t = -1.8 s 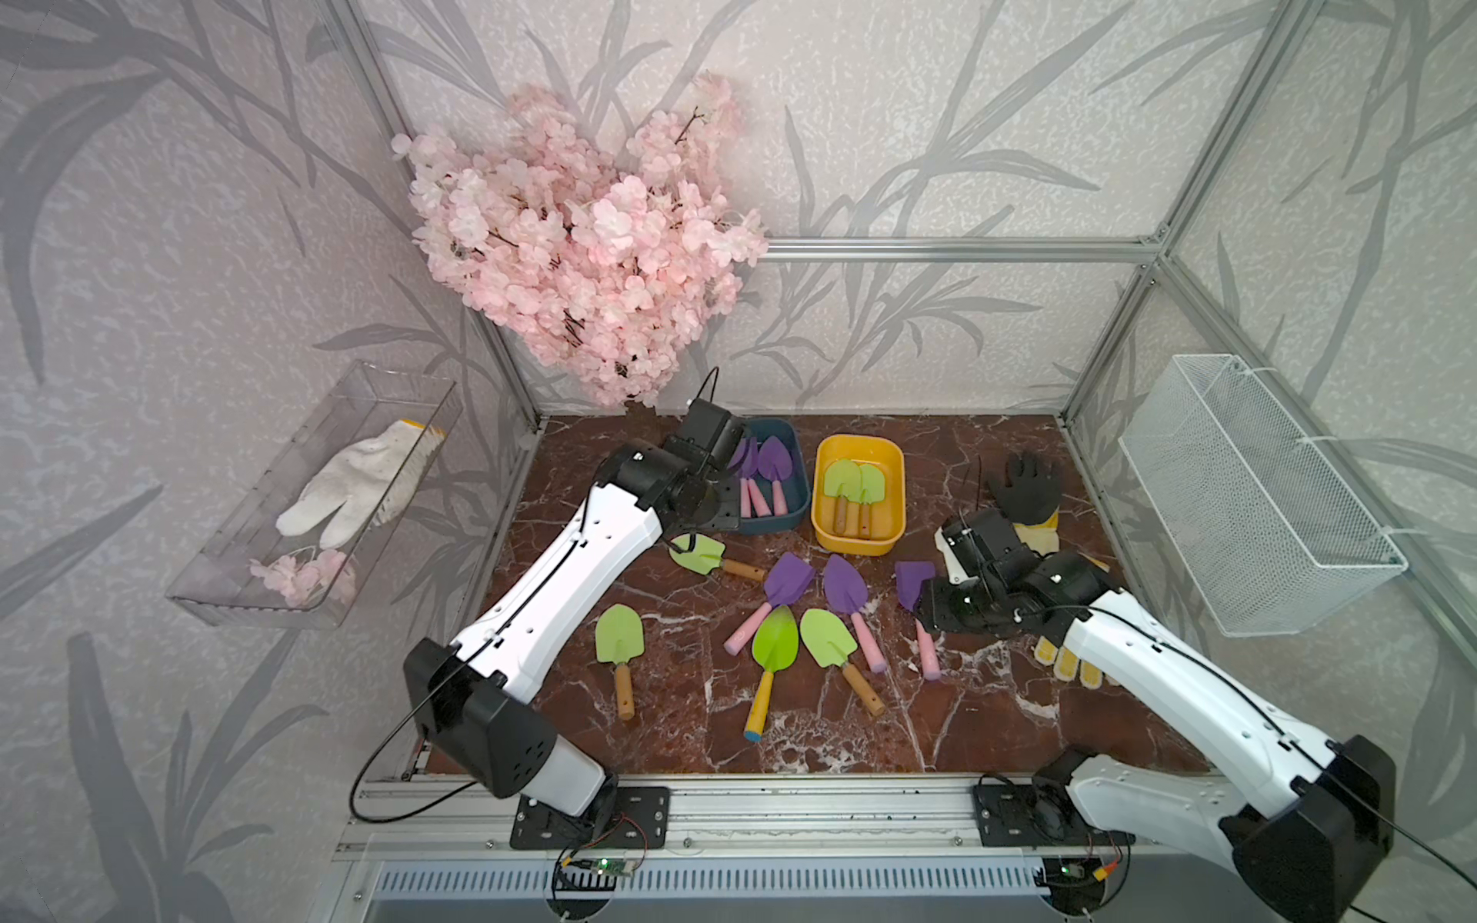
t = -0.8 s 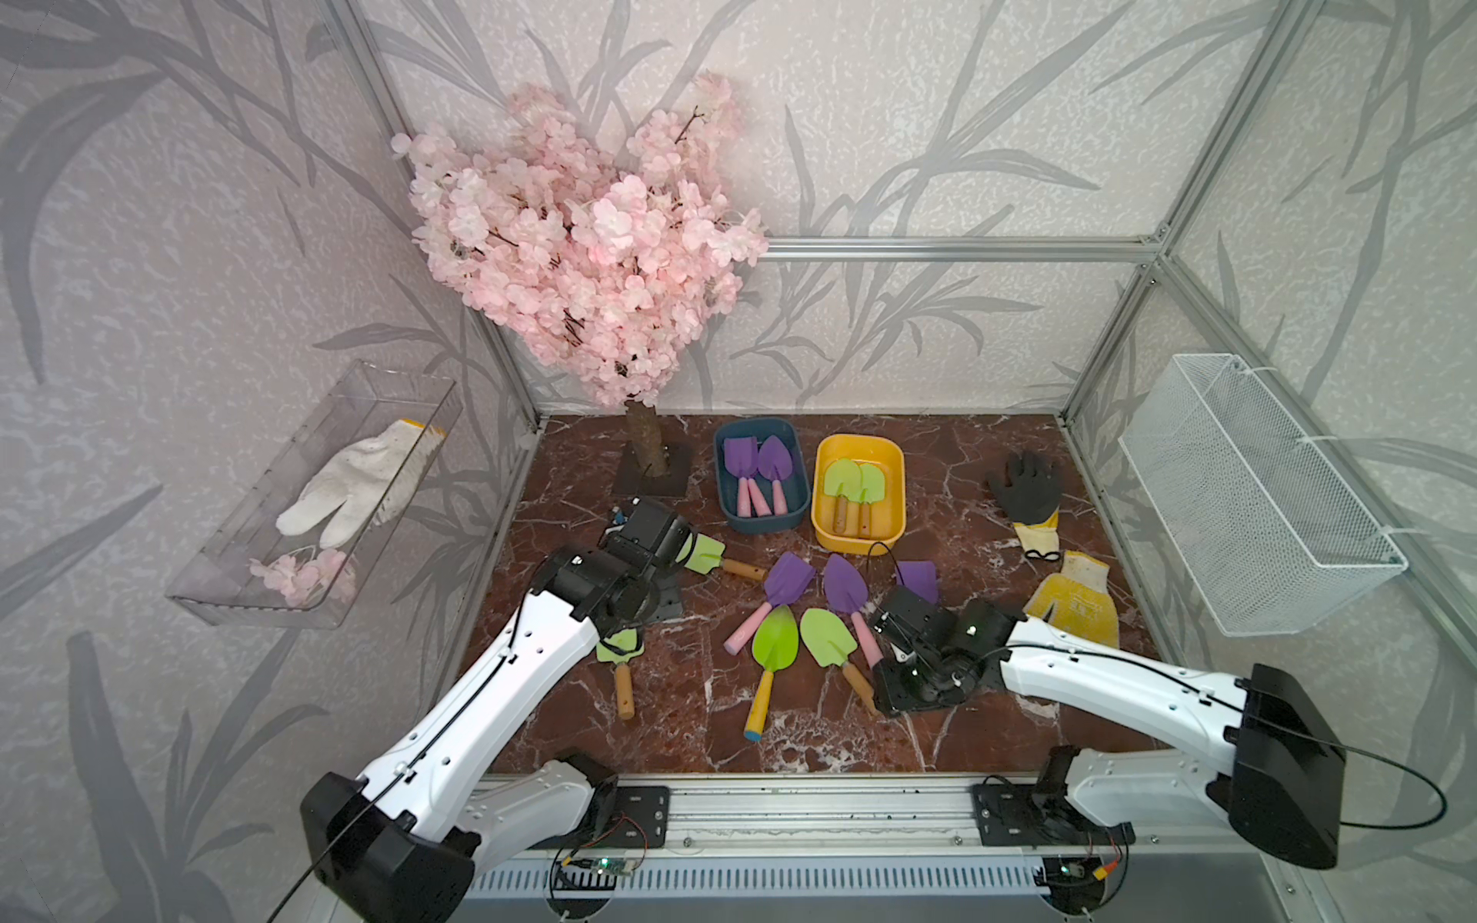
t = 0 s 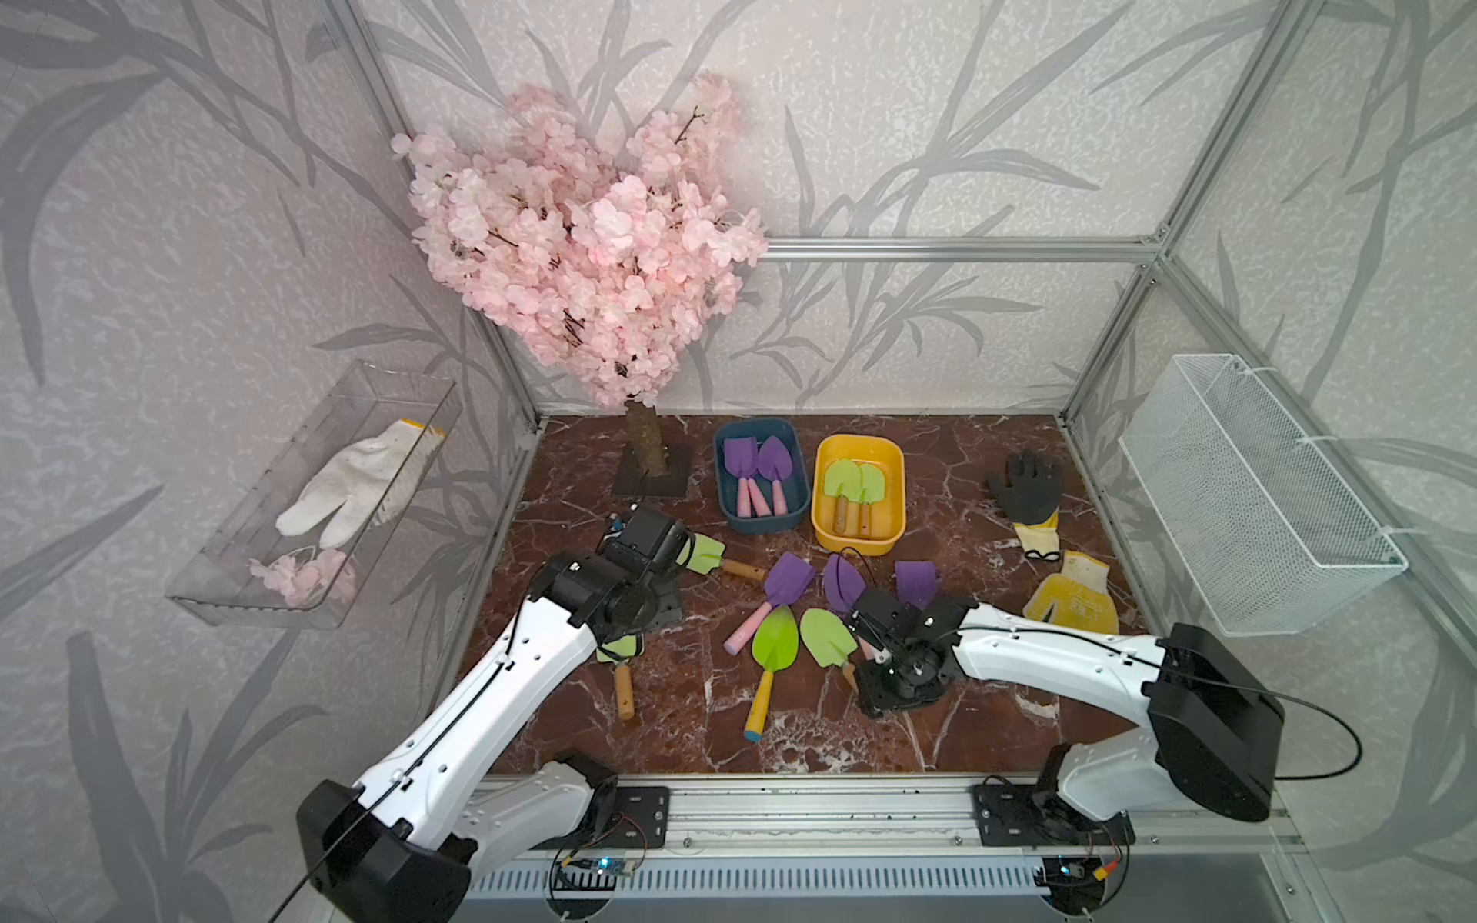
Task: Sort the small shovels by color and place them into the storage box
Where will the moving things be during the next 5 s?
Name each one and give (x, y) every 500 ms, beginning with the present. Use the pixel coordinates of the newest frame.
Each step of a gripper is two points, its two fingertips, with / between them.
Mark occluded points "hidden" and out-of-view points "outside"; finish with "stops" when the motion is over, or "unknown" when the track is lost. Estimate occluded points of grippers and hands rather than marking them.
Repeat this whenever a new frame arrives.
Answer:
light green shovel with wooden handle: (840, 658) (840, 658) (840, 658) (840, 658) (840, 658) (840, 658) (840, 658) (841, 656) (840, 653) (838, 649) (835, 615)
robot's right gripper: (863, 710)/(897, 701) (855, 707)/(888, 698) (852, 705)/(882, 697) (853, 706)/(880, 699) (854, 707)/(876, 701) (855, 704)/(872, 698) (853, 708)/(875, 701) (856, 710)/(874, 704) (857, 709)/(871, 704) (853, 704)/(867, 699) (849, 687)/(864, 682)

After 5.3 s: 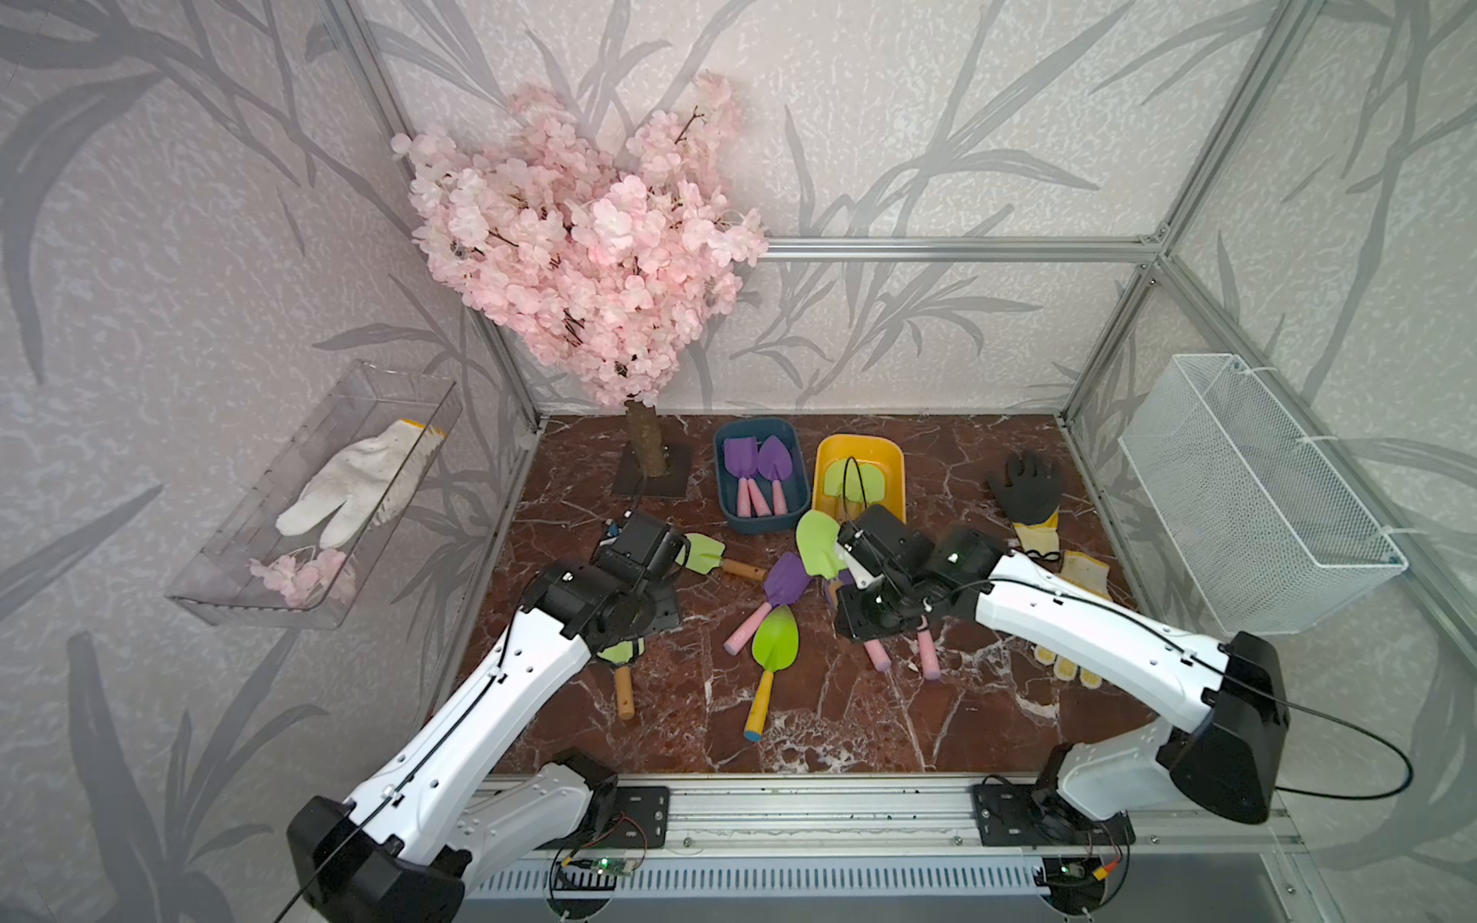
light green shovel with wooden handle: (831, 568) (842, 525) (854, 482) (871, 476) (873, 488) stops
robot's right gripper: (838, 627)/(853, 624) (849, 510)/(864, 513) (848, 499)/(861, 502) (863, 503)/(876, 506) (867, 530)/(881, 532) (867, 529)/(881, 532) (870, 528)/(885, 530) (869, 526)/(887, 529) (868, 522)/(888, 525) (868, 518)/(892, 521) (868, 508)/(892, 511)

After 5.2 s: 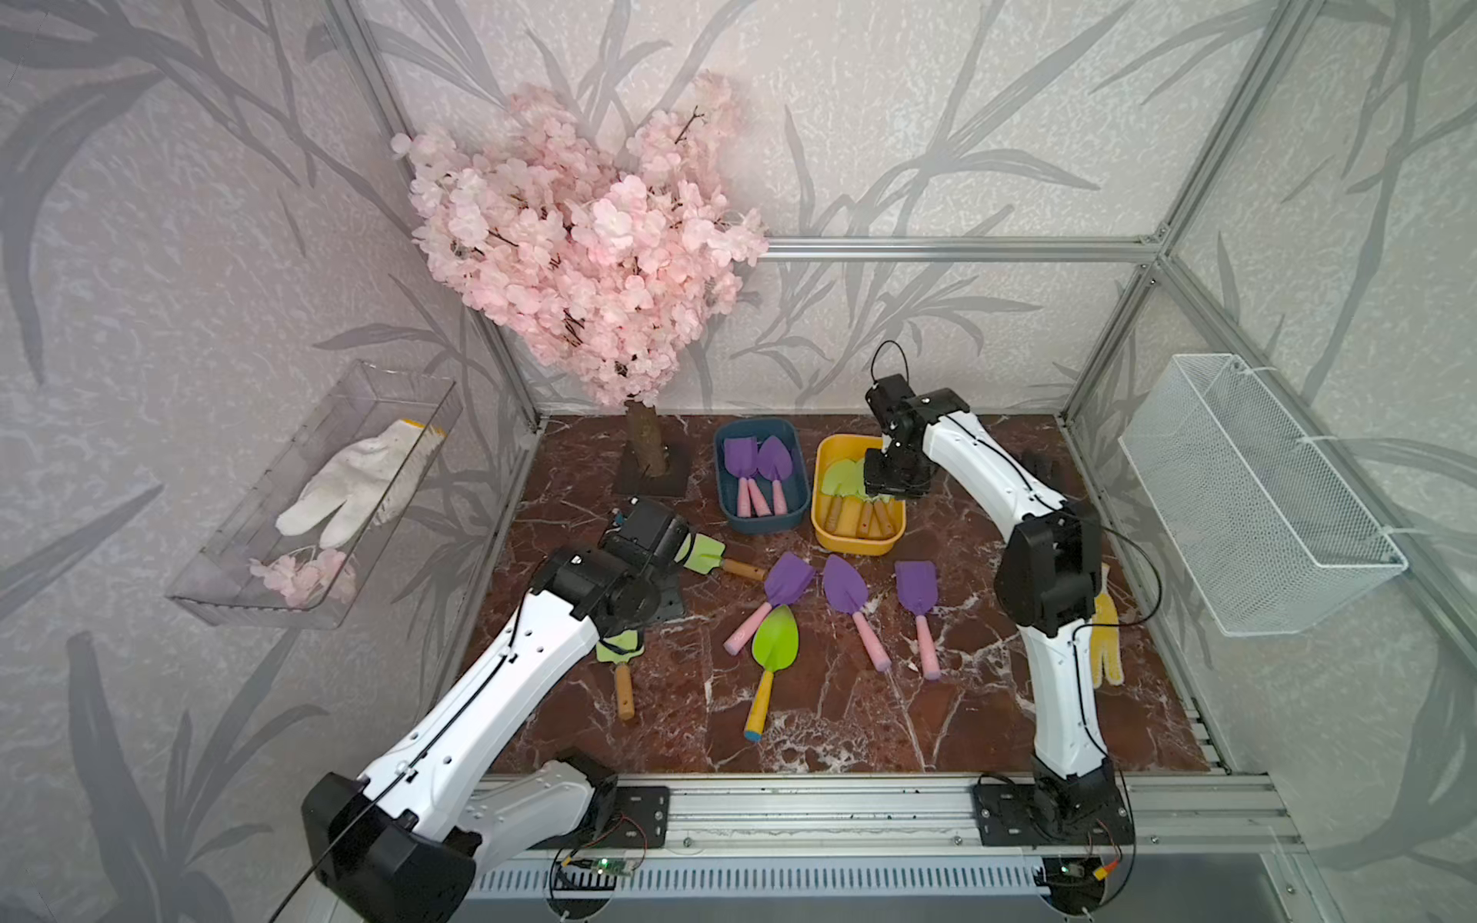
robot's left gripper: (630, 610)/(671, 598) (633, 613)/(674, 602) (666, 630)/(707, 624) (697, 662)/(739, 660) (700, 642)/(739, 656) (805, 616)/(842, 621) (831, 632)/(871, 625) (846, 637)/(884, 628) (859, 638)/(887, 630) (858, 644)/(878, 638) (852, 647)/(867, 644)
robot's right gripper: (871, 492)/(895, 495) (887, 509)/(913, 510) (915, 562)/(942, 562) (915, 569)/(943, 569) (920, 570)/(948, 571) (943, 564)/(973, 567) (956, 560)/(986, 565) stops

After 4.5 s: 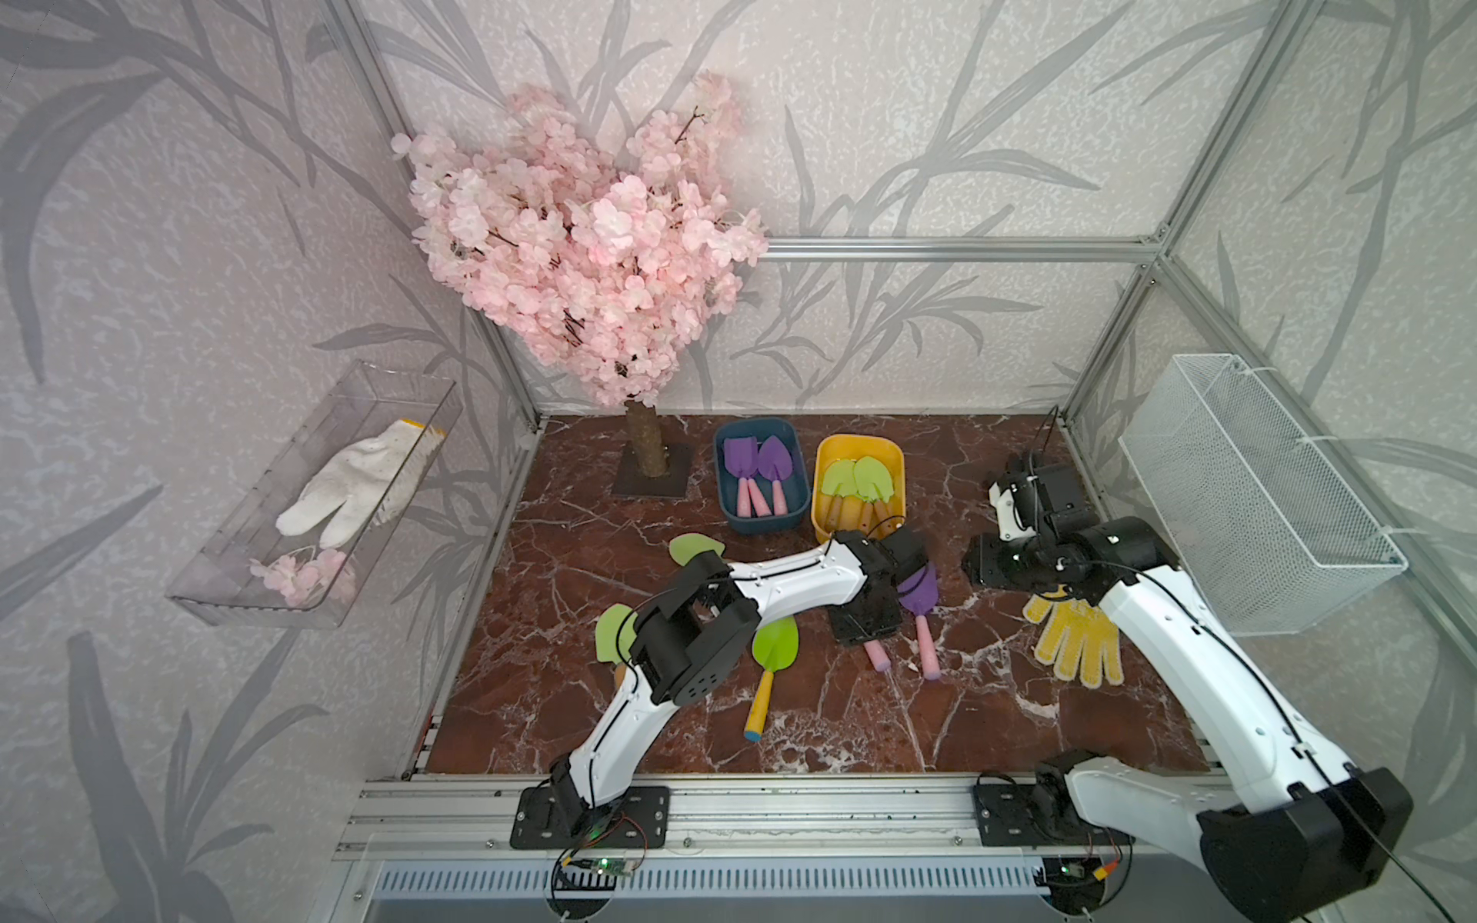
pointed purple shovel with pink handle: (859, 611) (852, 616) (848, 623) (829, 576) (789, 486) (783, 455) (776, 463) stops
robot's left gripper: (858, 644)/(878, 638) (852, 647)/(867, 644) (844, 659)/(858, 658) (832, 595)/(848, 595) (783, 503)/(796, 502) (777, 471)/(789, 469) (769, 476)/(780, 473) (771, 478)/(781, 475) (775, 483)/(785, 480) stops
robot's right gripper: (964, 564)/(995, 568) (964, 564)/(996, 568) (963, 567)/(995, 571) (960, 566)/(991, 571) (954, 574)/(985, 579) (951, 577)/(981, 582) stops

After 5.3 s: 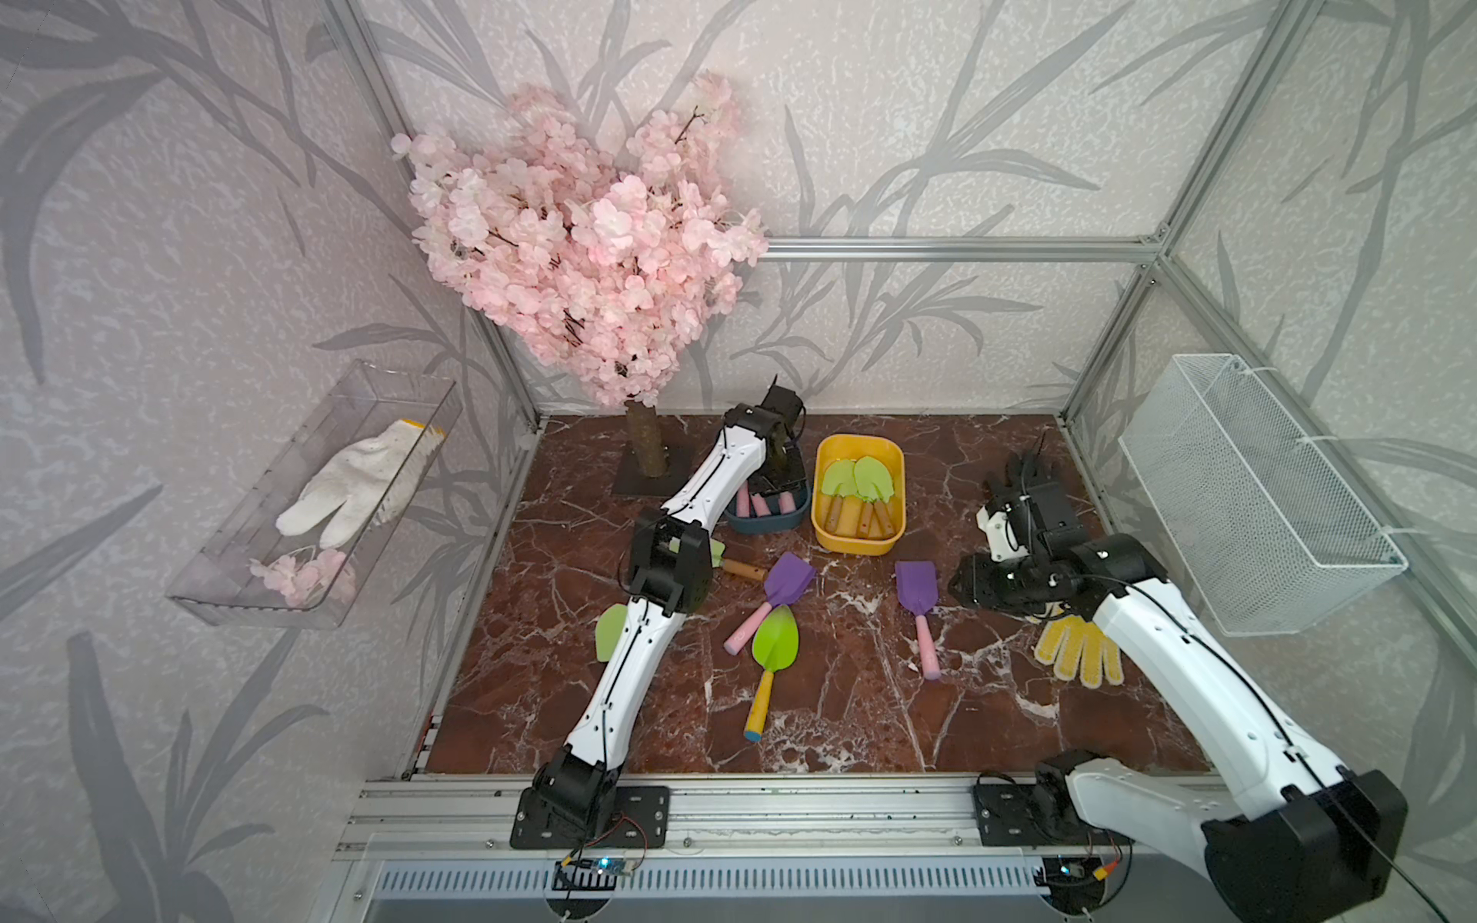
robot's left gripper: (783, 492)/(793, 489) (785, 492)/(796, 489) (785, 493)/(798, 489) (785, 494)/(799, 489) (784, 495)/(801, 490) (780, 486)/(803, 479) (762, 443)/(790, 436) (687, 517)/(723, 512) (604, 570)/(642, 555) (585, 590)/(624, 572) (585, 606)/(624, 587)
robot's right gripper: (949, 589)/(979, 594) (949, 591)/(979, 596) (949, 593)/(979, 598) (950, 593)/(980, 597) (950, 593)/(980, 597) (950, 592)/(980, 597) (950, 585)/(980, 590) (914, 605)/(945, 609) (823, 682)/(860, 691) (776, 707)/(812, 723) (746, 704)/(780, 720)

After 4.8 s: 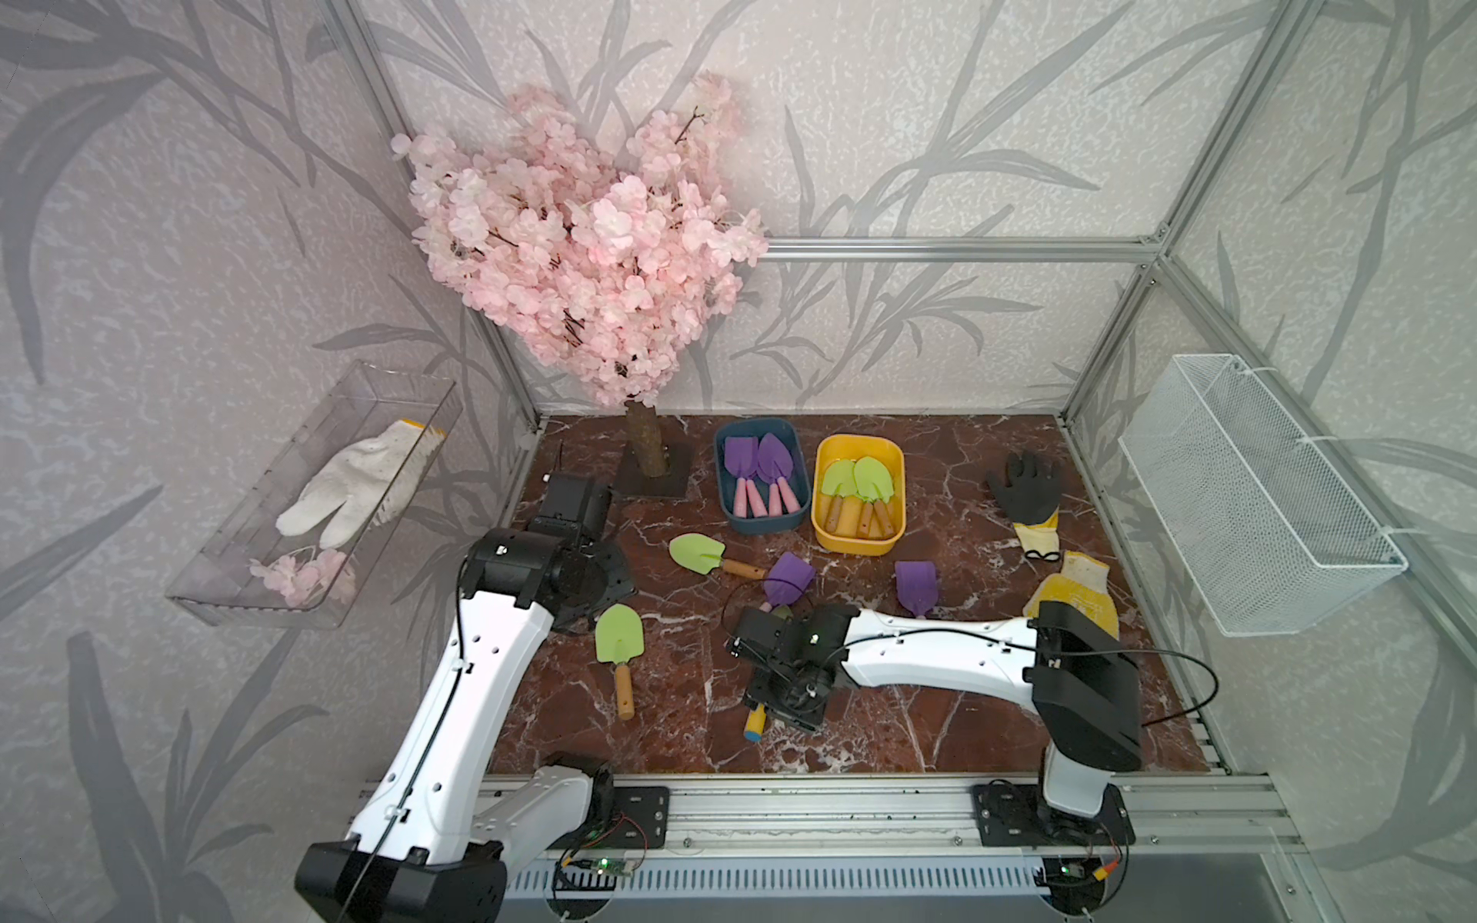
green shovel with yellow and blue handle: (771, 669) (771, 669) (771, 669) (782, 652) (824, 586) (851, 520) (850, 477) stops
robot's left gripper: (584, 601)/(623, 582) (589, 608)/(627, 589) (587, 610)/(626, 591) (588, 610)/(626, 591) (595, 606)/(632, 587) (613, 596)/(647, 577) stops
robot's right gripper: (752, 705)/(787, 721) (739, 710)/(771, 725) (749, 714)/(770, 724) (758, 711)/(775, 718) (806, 683)/(823, 690) (846, 546)/(862, 550) (842, 509)/(856, 512) stops

